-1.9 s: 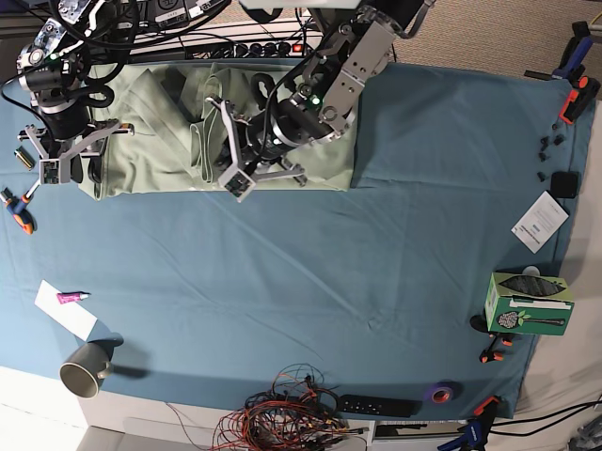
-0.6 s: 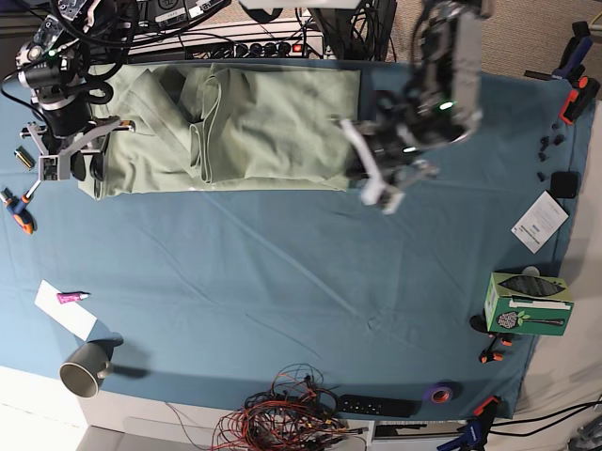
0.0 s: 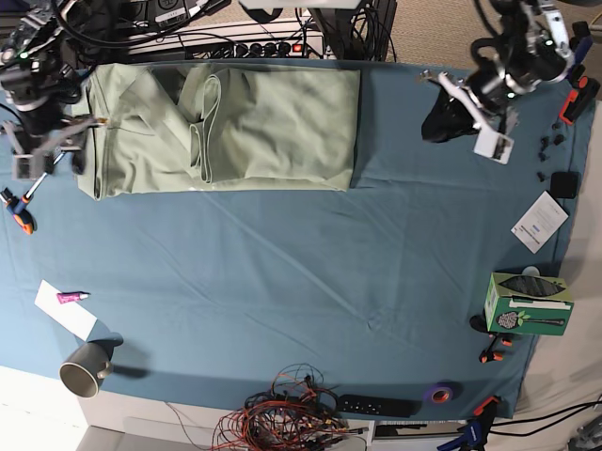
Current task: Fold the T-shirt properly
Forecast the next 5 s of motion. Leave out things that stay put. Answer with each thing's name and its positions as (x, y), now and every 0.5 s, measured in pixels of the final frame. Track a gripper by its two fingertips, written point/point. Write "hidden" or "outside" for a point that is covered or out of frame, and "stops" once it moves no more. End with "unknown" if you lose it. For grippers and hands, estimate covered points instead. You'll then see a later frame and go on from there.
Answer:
light green collared T-shirt: (222, 128) (222, 128) (222, 128) (222, 128) (222, 128) (222, 128) (223, 128) (227, 128) (228, 127) (235, 129) (253, 130)
robot's left gripper: (436, 143)/(430, 141) (445, 139)/(427, 130) (448, 138)/(429, 129) (448, 139)/(430, 130) (448, 141)/(430, 132) (448, 141)/(430, 132) (449, 143)/(430, 134) stops
robot's right gripper: (82, 159)/(56, 160) (84, 143)/(65, 140) (98, 153)/(82, 148) (120, 149)/(105, 146) (111, 140)/(97, 138) (121, 148)/(109, 146) (131, 134)/(118, 132) (140, 133)/(128, 133) (133, 130)/(132, 130) (152, 158)/(150, 160) (199, 158)/(196, 160)

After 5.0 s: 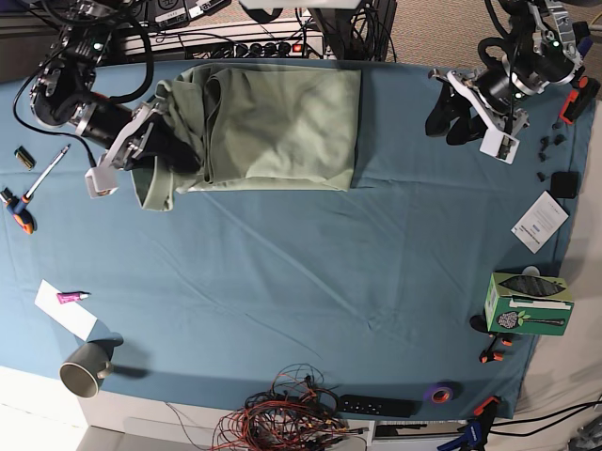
light green collared T-shirt: (254, 130) (266, 128) (278, 128) (281, 129) (281, 130) (283, 128) (285, 126) stops
robot's left gripper: (451, 145)/(432, 137) (452, 145)/(433, 137) (452, 145)/(434, 137) (455, 145)/(436, 137) (455, 145)/(436, 137) (455, 145)/(436, 137) (456, 141)/(437, 132) (444, 104)/(423, 90) (409, 101)/(387, 87) (368, 87)/(346, 74) (368, 94)/(348, 82)
robot's right gripper: (201, 157)/(199, 159) (279, 111)/(276, 114) (334, 125)/(331, 128) (341, 132)/(337, 135) (343, 136)/(339, 139) (356, 126)/(344, 136) (366, 116)/(347, 138) (238, 182)/(213, 195) (238, 197)/(219, 206) (237, 196)/(218, 206) (261, 181)/(244, 193)

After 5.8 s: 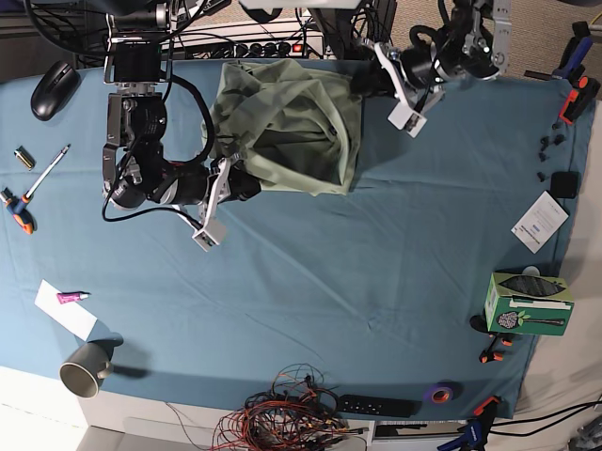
light green collared T-shirt: (288, 126) (287, 132) (285, 138) (286, 137) (284, 136) (284, 133) (286, 132) (289, 133) (289, 135) stops
robot's left gripper: (360, 97)/(357, 96) (374, 127)/(372, 126) (372, 153)/(370, 152) (373, 170)/(371, 169) (358, 186)/(356, 185) (324, 193)/(322, 191) (329, 215)/(328, 214) (345, 229)/(326, 214) (349, 233)/(330, 218) (362, 234)/(345, 221) (391, 175)/(376, 159)
robot's right gripper: (254, 180)/(254, 181) (245, 177)/(245, 177) (236, 161)/(235, 162) (220, 130)/(219, 130) (222, 107)/(220, 108) (251, 90)/(250, 90) (254, 82)/(253, 82) (261, 78)/(251, 85) (239, 106)/(222, 115) (190, 118)/(172, 123) (182, 151)/(160, 159)

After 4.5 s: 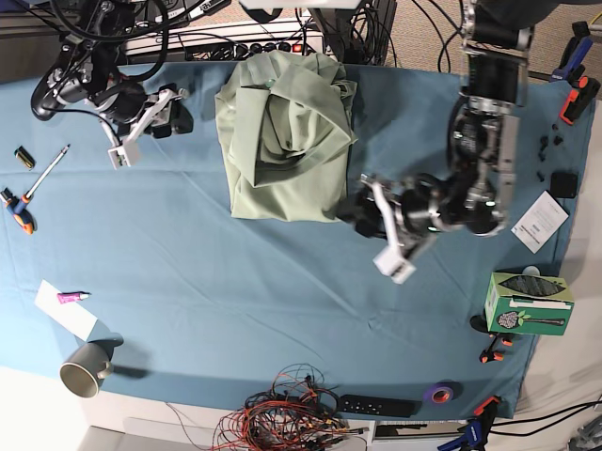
robot's left gripper: (362, 234)/(345, 221) (391, 175)/(376, 159) (389, 137)/(375, 123) (388, 131)/(373, 116) (387, 131)/(373, 117) (363, 138)/(349, 122) (358, 151)/(345, 134) (334, 150)/(323, 135) (346, 141)/(337, 125) (338, 138)/(330, 122) (334, 134)/(330, 126)
robot's right gripper: (190, 118)/(172, 123) (182, 151)/(160, 159) (213, 165)/(191, 177) (250, 180)/(235, 187) (289, 158)/(277, 168) (285, 161)/(280, 165) stops

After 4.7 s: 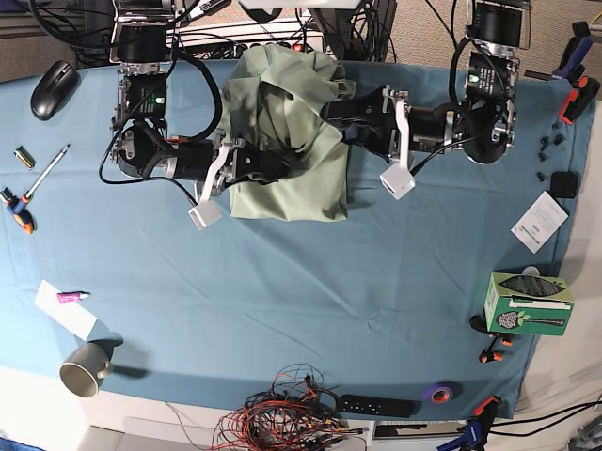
light green collared T-shirt: (287, 135) (287, 135) (283, 140) (279, 146) (278, 150) (276, 153) (273, 153) (270, 154) stops
robot's left gripper: (335, 138)/(328, 122) (332, 132)/(331, 129) (329, 178)/(328, 176) (313, 196)/(311, 192) (318, 215)/(316, 213) (323, 219)/(321, 217) (340, 228)/(339, 228) (349, 233)/(332, 219) (318, 232)/(299, 216) (299, 213)/(281, 198) (293, 231)/(275, 215)
robot's right gripper: (285, 161)/(280, 165) (283, 163)/(282, 164) (248, 187)/(247, 188) (231, 191)/(230, 192) (228, 187)/(226, 187) (218, 207)/(216, 207) (205, 199)/(202, 199) (206, 210)/(196, 212) (208, 218)/(199, 220) (213, 218)/(204, 220) (213, 218)/(204, 220)

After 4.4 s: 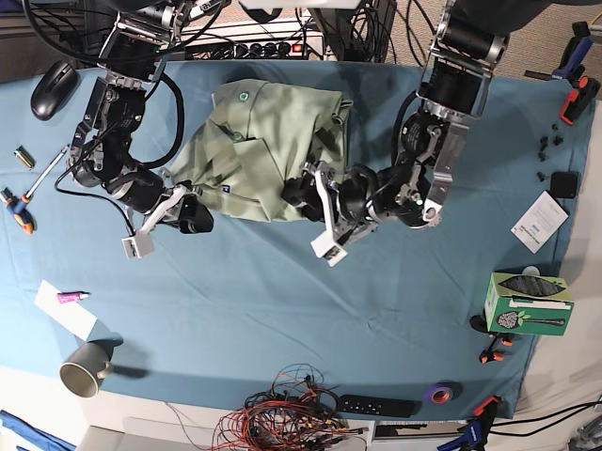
light green collared T-shirt: (266, 153) (266, 152) (265, 152) (264, 151) (271, 157) (277, 161) stops
robot's left gripper: (303, 215)/(285, 200) (296, 236)/(278, 220) (283, 219)/(265, 204) (274, 205)/(266, 197) (276, 211)/(273, 208) (314, 225)/(311, 222) (316, 222)/(313, 219) (328, 225)/(325, 223) (341, 231)/(327, 222) (373, 263)/(365, 256) (367, 171)/(366, 170)
robot's right gripper: (213, 218)/(204, 220) (213, 218)/(204, 220) (213, 218)/(204, 220) (213, 218)/(204, 220) (211, 215)/(201, 217) (209, 220)/(199, 222) (209, 220)/(199, 222) (209, 220)/(199, 222) (208, 219)/(198, 221) (210, 216)/(203, 217) (201, 184)/(201, 184)

